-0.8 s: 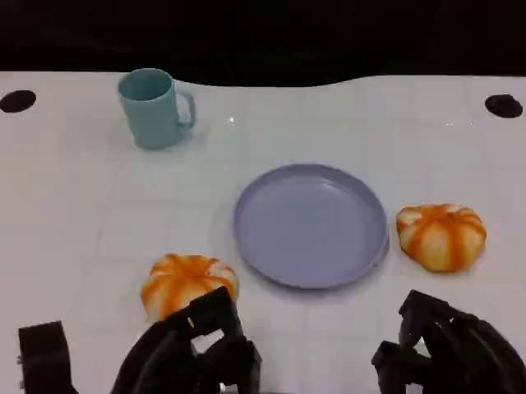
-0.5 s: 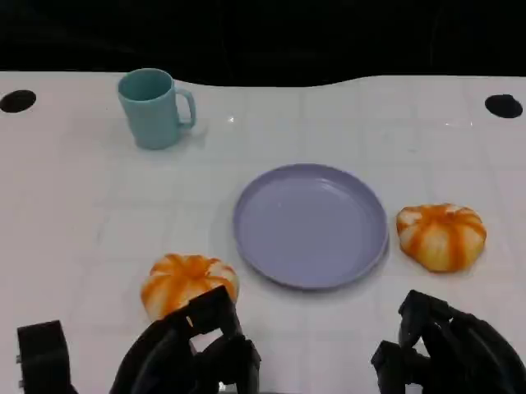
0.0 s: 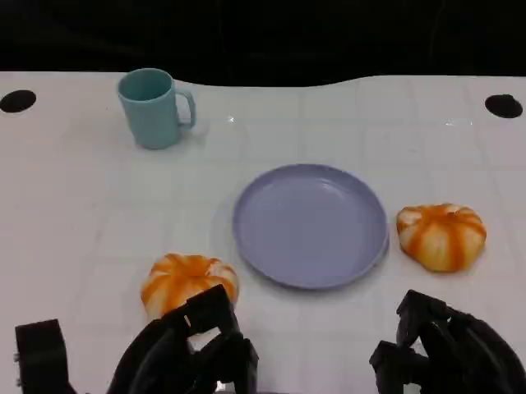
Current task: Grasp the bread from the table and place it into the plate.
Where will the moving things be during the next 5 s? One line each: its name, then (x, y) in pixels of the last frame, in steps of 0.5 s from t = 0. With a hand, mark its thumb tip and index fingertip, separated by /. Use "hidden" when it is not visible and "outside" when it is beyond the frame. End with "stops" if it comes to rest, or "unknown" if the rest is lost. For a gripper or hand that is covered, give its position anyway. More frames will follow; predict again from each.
orange striped bread bun: (190, 291) (190, 291) (190, 291) (190, 291) (190, 291) (189, 291) (187, 289) (184, 283) (183, 271) (168, 271) (169, 254)
left robot hand: (249, 392)/(240, 351) (254, 391)/(245, 337) (251, 350)/(251, 264) (238, 339)/(249, 235) (220, 345)/(239, 237) (211, 340)/(227, 247) (209, 336)/(221, 260) (206, 326)/(215, 261) (204, 301)/(214, 259) (196, 296)/(199, 259) (194, 272)/(202, 241)

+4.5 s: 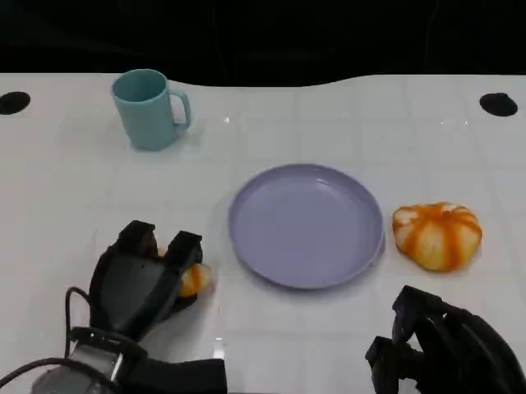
orange striped bread bun: (168, 271) (169, 254) (170, 237) (171, 220) (226, 200) (275, 187) (282, 215) (282, 215) (281, 213) (278, 208) (275, 204)
left robot hand: (196, 296)/(199, 259) (194, 272)/(202, 241) (192, 248)/(206, 223) (190, 223)/(210, 204) (244, 205)/(264, 189) (298, 196)/(318, 182) (296, 242)/(332, 213) (293, 242)/(336, 191) (289, 245)/(330, 185) (281, 252)/(311, 203) (274, 272)/(290, 230)

